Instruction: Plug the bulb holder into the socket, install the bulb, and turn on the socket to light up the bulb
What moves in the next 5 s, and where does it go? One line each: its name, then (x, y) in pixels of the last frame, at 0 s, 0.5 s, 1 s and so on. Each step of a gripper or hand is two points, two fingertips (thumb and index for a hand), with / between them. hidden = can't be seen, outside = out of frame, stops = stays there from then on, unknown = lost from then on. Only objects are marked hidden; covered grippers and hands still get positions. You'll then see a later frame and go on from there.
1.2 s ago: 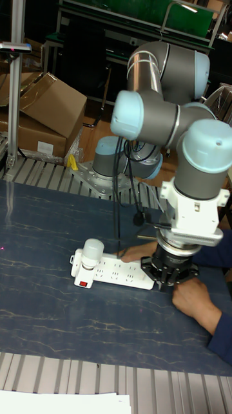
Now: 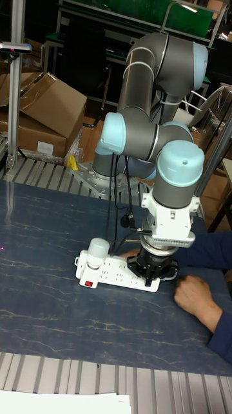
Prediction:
white power strip: (118, 273) (118, 273) (118, 272) (118, 272) (118, 272) (118, 272) (119, 271) (119, 273) (123, 274) (133, 275) (142, 275)
white light bulb: (98, 252) (98, 251) (98, 251) (98, 251) (98, 251) (99, 250) (100, 249) (101, 252) (106, 255) (116, 258) (126, 261)
white bulb holder with red switch: (90, 277) (91, 276) (91, 276) (91, 276) (91, 276) (92, 275) (93, 275) (95, 279) (100, 282) (111, 283) (121, 285)
black robot gripper: (146, 286)/(149, 286) (145, 283)/(148, 284) (146, 282)/(149, 282) (148, 280)/(151, 281) (148, 282)/(150, 283) (147, 282)/(150, 283) (146, 280)/(149, 281) (143, 277)/(146, 278) (140, 277)/(143, 278) (138, 279)/(141, 280) (136, 282)/(140, 283)
human hand on the left: (128, 260)/(119, 256) (127, 260)/(118, 255) (127, 260)/(119, 255) (126, 260)/(119, 255) (126, 260)/(119, 255) (127, 259)/(119, 255) (128, 258)/(119, 255) (132, 260)/(123, 257) (139, 262)/(129, 258) (149, 264)/(139, 260) (159, 265)/(149, 261)
human hand on the right: (182, 279)/(177, 284) (181, 278)/(176, 283) (181, 278)/(176, 283) (180, 278)/(175, 283) (180, 278)/(175, 283) (180, 278)/(174, 283) (179, 278)/(174, 283) (179, 278)/(174, 283) (178, 279)/(172, 284) (175, 280)/(169, 284) (173, 281)/(166, 285)

